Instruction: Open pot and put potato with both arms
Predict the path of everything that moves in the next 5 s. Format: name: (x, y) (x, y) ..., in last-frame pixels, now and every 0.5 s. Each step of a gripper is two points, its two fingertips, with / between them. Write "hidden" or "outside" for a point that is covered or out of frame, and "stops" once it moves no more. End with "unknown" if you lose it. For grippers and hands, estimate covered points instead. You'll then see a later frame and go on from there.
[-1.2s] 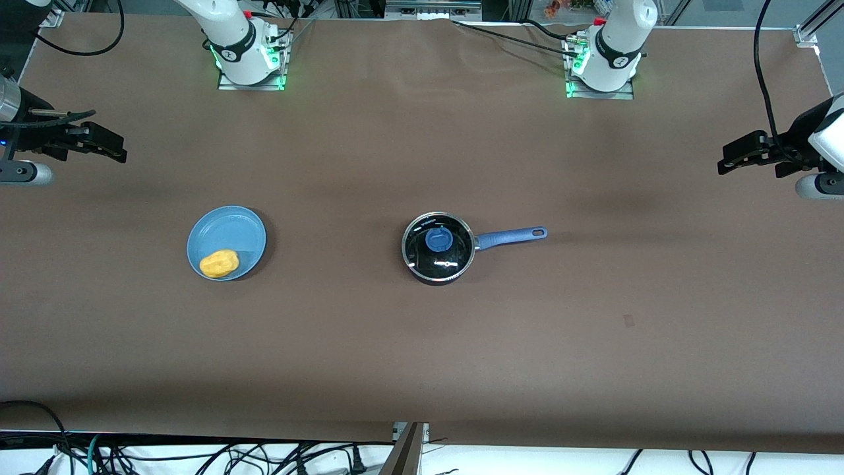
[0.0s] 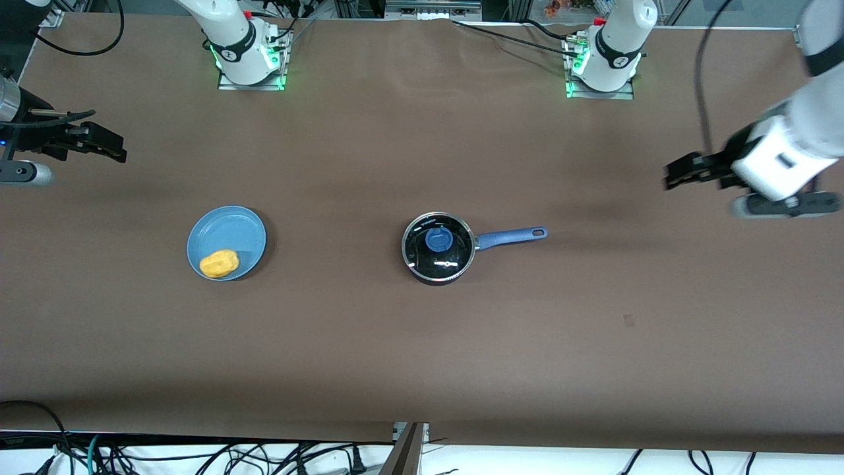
glass lid with blue knob: (438, 245) (438, 245) (438, 245) (438, 245) (438, 245) (438, 245) (438, 245) (454, 255) (543, 282) (660, 284) (705, 274)
yellow potato: (219, 264) (219, 264) (219, 264) (219, 264) (219, 264) (219, 264) (219, 264) (221, 263) (222, 261) (224, 257) (256, 251)
robot's left gripper: (665, 185)/(715, 184) (505, 240)/(546, 231) (433, 239)/(471, 228) (418, 232)/(454, 222) (422, 241)/(458, 230) (423, 245)/(458, 234) (427, 246)/(452, 238) (434, 252)/(459, 242) (526, 284)/(556, 281) (673, 281)/(702, 289) (708, 270)/(734, 279)
robot's right gripper: (68, 155)/(122, 157) (68, 155)/(121, 157) (68, 154)/(122, 156) (71, 155)/(124, 157) (92, 172)/(142, 173) (139, 207)/(182, 211) (180, 238)/(213, 252) (190, 248)/(217, 264) (196, 254)/(223, 271) (209, 257)/(228, 269) (235, 253)/(250, 265)

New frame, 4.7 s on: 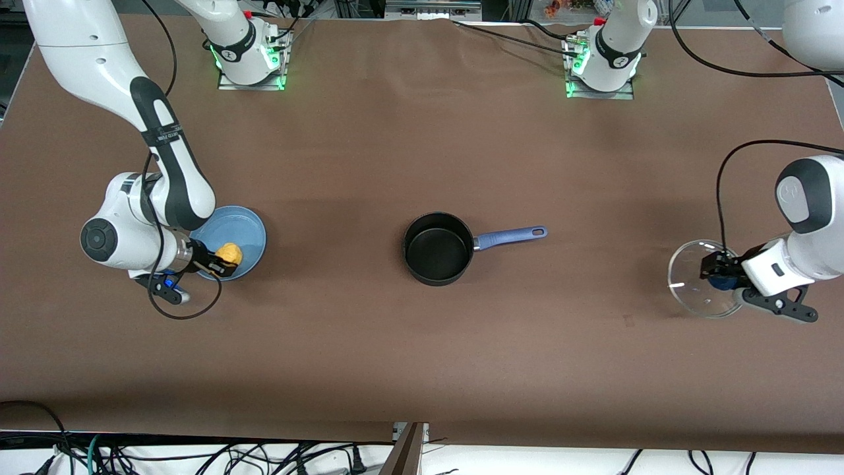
yellow potato: (226, 255) (278, 248) (386, 237) (410, 250) (434, 263) (447, 261) stops
robot's left gripper: (704, 275)/(732, 284) (703, 267)/(728, 275) (693, 265)/(717, 272) (714, 255)/(752, 262) (756, 181)/(809, 184) (747, 171)/(801, 173) (731, 173)/(784, 171) (732, 173)/(786, 172) (729, 177)/(783, 176) stops
robot's right gripper: (217, 257)/(233, 267) (271, 246)/(285, 261) (379, 231)/(387, 251) (422, 225)/(431, 257) (353, 222)/(371, 256) (229, 176)/(258, 206) (134, 152)/(180, 165) (99, 154)/(154, 160) (105, 150)/(159, 155) (109, 159)/(162, 157) (97, 163)/(151, 160)

